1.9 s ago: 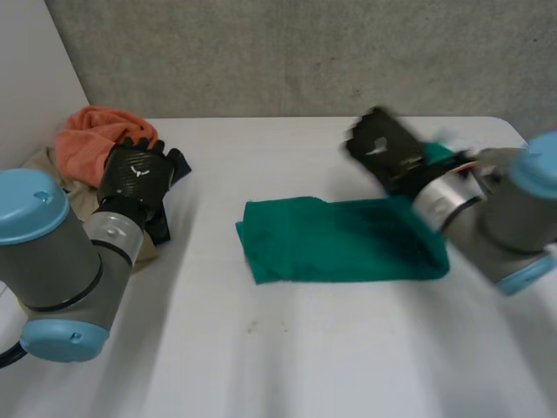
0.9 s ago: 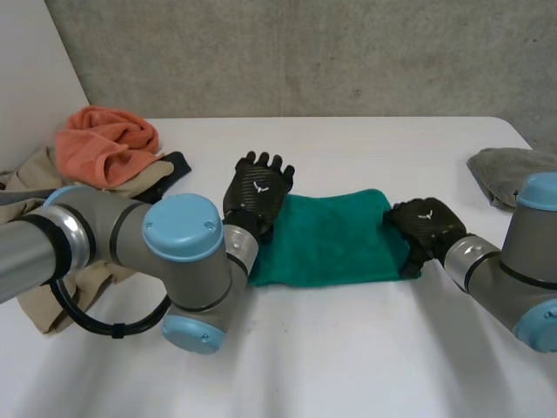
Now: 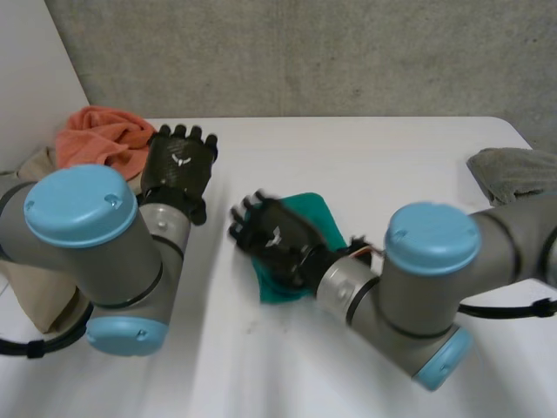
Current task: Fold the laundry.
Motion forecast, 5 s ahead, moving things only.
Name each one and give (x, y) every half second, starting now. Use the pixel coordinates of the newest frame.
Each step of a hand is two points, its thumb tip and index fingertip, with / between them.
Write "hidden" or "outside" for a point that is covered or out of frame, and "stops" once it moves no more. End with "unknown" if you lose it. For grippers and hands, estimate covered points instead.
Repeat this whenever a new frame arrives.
green towel: (300, 248) (300, 250) (298, 250) (292, 246) (284, 234) (394, 123) (509, 119) (535, 164) stops
khaki shorts: (77, 232) (77, 232) (77, 232) (77, 232) (77, 232) (77, 232) (77, 232) (77, 232) (77, 232) (77, 233) (110, 238)
left robot hand: (199, 221)/(212, 138) (282, 259)/(294, 186) (285, 230)/(321, 142) (285, 215)/(337, 119) (282, 223)/(337, 129) (269, 214)/(322, 118) (262, 210)/(313, 113) (263, 212)/(314, 115) (268, 213)/(321, 111) (218, 203)/(259, 108) (90, 227)/(108, 168)
right robot hand: (280, 280)/(231, 230) (337, 259)/(313, 195) (340, 282)/(307, 213) (335, 285)/(301, 221) (320, 261)/(294, 214) (426, 146)/(409, 105) outside outside outside (493, 159)/(473, 78) (389, 266)/(352, 193)

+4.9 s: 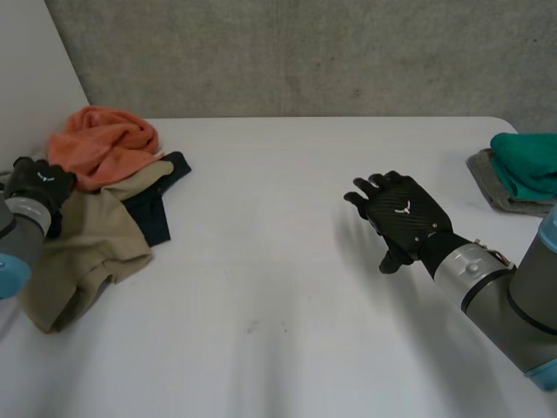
khaki shorts: (78, 238) (237, 239) (304, 246) (308, 256) (309, 258) (326, 252) (348, 246) (346, 250) (345, 253) (344, 255) (353, 259)
orange towel: (104, 146) (160, 152) (194, 156) (202, 158) (202, 158) (202, 158) (202, 158) (202, 159) (138, 156) (108, 154) (104, 154)
left robot hand: (54, 233)/(73, 178) (233, 201)/(248, 132) (253, 193)/(270, 113) (200, 223)/(220, 144) (178, 235)/(198, 160) (188, 218)/(210, 155) (209, 200)/(231, 156) (211, 193)/(230, 162) (146, 146)/(161, 85) (196, 201)/(217, 129) (268, 264)/(288, 211)
right robot hand: (385, 269)/(346, 197) (406, 254)/(374, 180) (416, 257)/(383, 183) (368, 260)/(332, 181) (320, 231)/(291, 172) (364, 218)/(340, 177) (438, 226)/(413, 187) (438, 238)/(412, 199) (437, 248)/(410, 208) (430, 247)/(403, 205) (426, 230)/(402, 187)

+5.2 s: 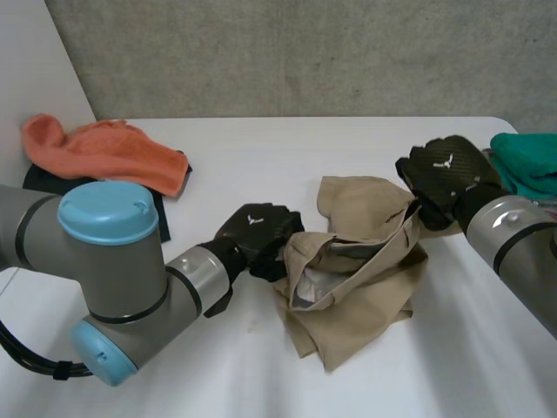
khaki shorts: (359, 261) (285, 148) (310, 270) (305, 270) (304, 246) (308, 198) (321, 85) (320, 128) (314, 228) (308, 276) (305, 291)
left robot hand: (282, 273)/(298, 233) (230, 92)/(246, 56) (295, 224)/(323, 146) (210, 251)/(235, 198) (171, 214)/(187, 181) (164, 144)/(168, 125) outside (223, 237)/(238, 196) (200, 302)/(222, 258) (210, 290)/(241, 222) (215, 264)/(248, 185)
right robot hand: (426, 221)/(405, 179) (427, 161)/(418, 110) (437, 273)/(416, 197) (375, 339)/(349, 256) (391, 295)/(364, 229) (451, 192)/(426, 152) outside (403, 228)/(380, 192) (425, 283)/(396, 245) (442, 328)/(407, 291) (444, 334)/(409, 296)

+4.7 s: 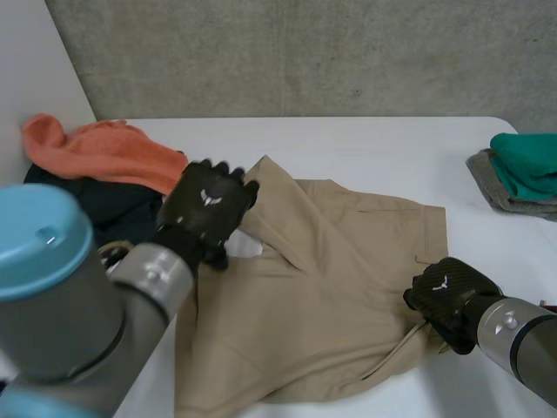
khaki shorts: (305, 292) (305, 290) (305, 289) (305, 286) (308, 278) (321, 249) (331, 220) (332, 223) (344, 222) (342, 225) (327, 238)
left robot hand: (222, 266)/(256, 185) (211, 262)/(242, 185) (200, 259)/(229, 184) (193, 292)/(219, 218) (210, 374)/(233, 310) (241, 268)/(258, 224) (252, 175)/(266, 119) (232, 200)/(245, 118) (228, 218)/(241, 136) (225, 212)/(239, 127) (263, 192)/(277, 112)
right robot hand: (446, 338)/(410, 302) (443, 331)/(409, 292) (440, 324)/(407, 281) (436, 316)/(406, 271) (432, 305)/(406, 261) (429, 256)/(409, 217) (428, 220)/(415, 175) (440, 261)/(424, 204) (434, 243)/(424, 212) (331, 217)/(309, 176) (352, 211)/(331, 134)

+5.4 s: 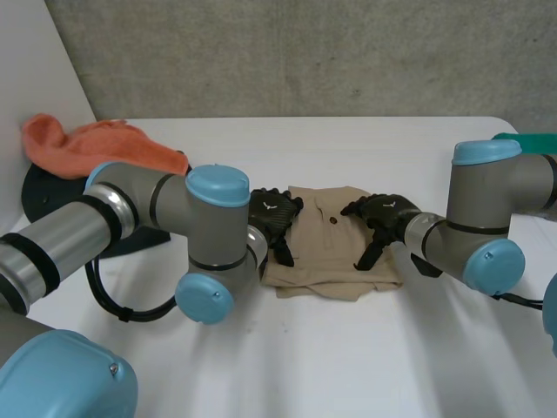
green towel: (535, 165) (535, 165) (535, 165) (535, 167) (535, 173) (535, 179) (535, 179) hidden hidden (535, 179) (535, 179)
khaki shorts: (328, 242) (326, 240) (322, 234) (354, 212) (452, 180) (531, 155) stops
orange towel: (104, 154) hidden (104, 154) (104, 154) (104, 154) (104, 154) (104, 154) (104, 154) (104, 154) (104, 154) (199, 216)
left robot hand: (289, 264)/(300, 203) (292, 226)/(336, 139) (303, 248)/(376, 150) (299, 249)/(371, 151) (293, 248)/(364, 149) (289, 247)/(359, 145) (293, 242)/(366, 135) (182, 189)/(221, 99) (110, 158)/(122, 101) (117, 165)/(124, 139) (181, 195)/(200, 135)
right robot hand: (360, 267)/(343, 212) (369, 248)/(344, 176) (347, 276)/(322, 217) (341, 244)/(323, 205) outside outside outside (425, 160)/(403, 66) (416, 209)/(390, 122) (401, 291)/(367, 216) (419, 274)/(389, 197)

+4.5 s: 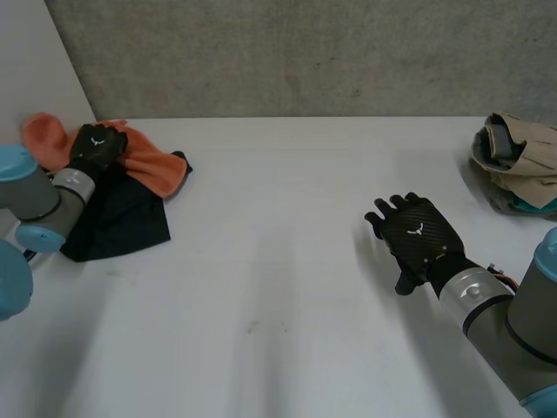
orange towel: (104, 154) (199, 216) (294, 279) (325, 271) (355, 263) (379, 256) (383, 255) (383, 255) (379, 247) (361, 230) (352, 225)
left robot hand: (117, 165)/(124, 139) (181, 195)/(200, 135) (245, 226)/(276, 131) (218, 242)/(243, 150) (192, 258)/(210, 169) (188, 253)/(206, 166) (229, 240)/(258, 176) (249, 249)/(282, 193) (251, 253)/(284, 197) (239, 242)/(269, 186) (251, 245)/(274, 192)
right robot hand: (401, 291)/(367, 216) (419, 274)/(389, 197) (437, 257)/(411, 178) (460, 251)/(438, 191) (483, 245)/(465, 204) (493, 238)/(473, 175) (443, 320)/(420, 249) (422, 351)/(402, 288) (420, 326)/(412, 283) (431, 271)/(424, 241) (429, 237)/(420, 209)

